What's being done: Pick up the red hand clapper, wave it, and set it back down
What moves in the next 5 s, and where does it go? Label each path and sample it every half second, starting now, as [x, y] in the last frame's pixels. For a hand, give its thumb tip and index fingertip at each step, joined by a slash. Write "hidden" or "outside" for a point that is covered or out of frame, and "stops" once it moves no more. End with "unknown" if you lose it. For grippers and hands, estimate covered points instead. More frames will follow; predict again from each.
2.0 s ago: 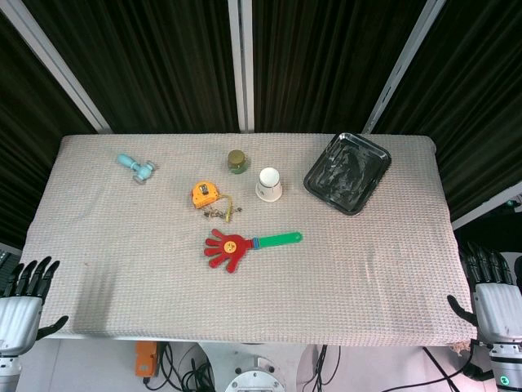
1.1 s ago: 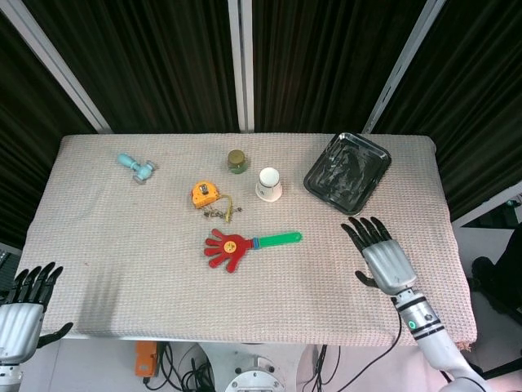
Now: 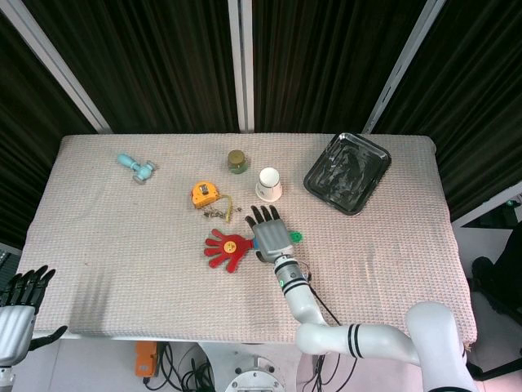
red hand clapper with green handle: [245, 247] [245, 247] [245, 245] [245, 246] [244, 244] [248, 236] [255, 225] [251, 220] [251, 237] [264, 247] [263, 230]
left robot hand: [66, 327]/[55, 270] [62, 329]/[49, 272] [59, 332]/[44, 274] [59, 332]/[44, 275] [61, 332]/[45, 274] [63, 330]/[47, 273] [64, 327]/[47, 269] stops
right robot hand: [258, 253]/[246, 217] [250, 252]/[240, 222] [248, 251]/[241, 225] [249, 250]/[242, 226] [247, 247]/[243, 234] [251, 241]/[250, 226] [260, 234]/[260, 217] [261, 237]/[257, 214] [261, 248]/[255, 228] [270, 249]/[263, 235] [269, 239]/[266, 221]

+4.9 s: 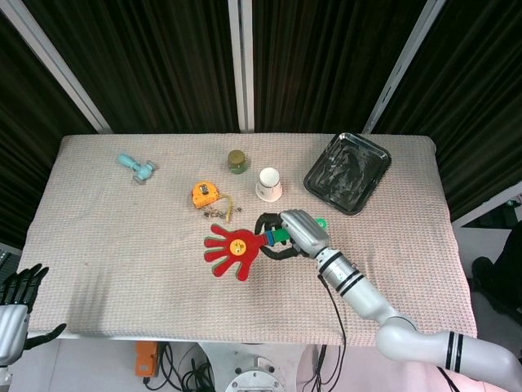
red hand clapper with green handle: [255, 244] [295, 172] [290, 202] [291, 220] [272, 209] [288, 187] [288, 220] [275, 239] [249, 245] [231, 256] [228, 263]
right robot hand: [262, 247]/[257, 232] [297, 206]/[303, 176] [293, 218]/[292, 197] [295, 225]/[289, 211] [283, 218]/[282, 198] [299, 212]/[298, 182] [294, 230]/[288, 211] [280, 242]/[275, 228] [254, 249]/[251, 235] [243, 257]/[240, 219] [297, 260]/[291, 209]

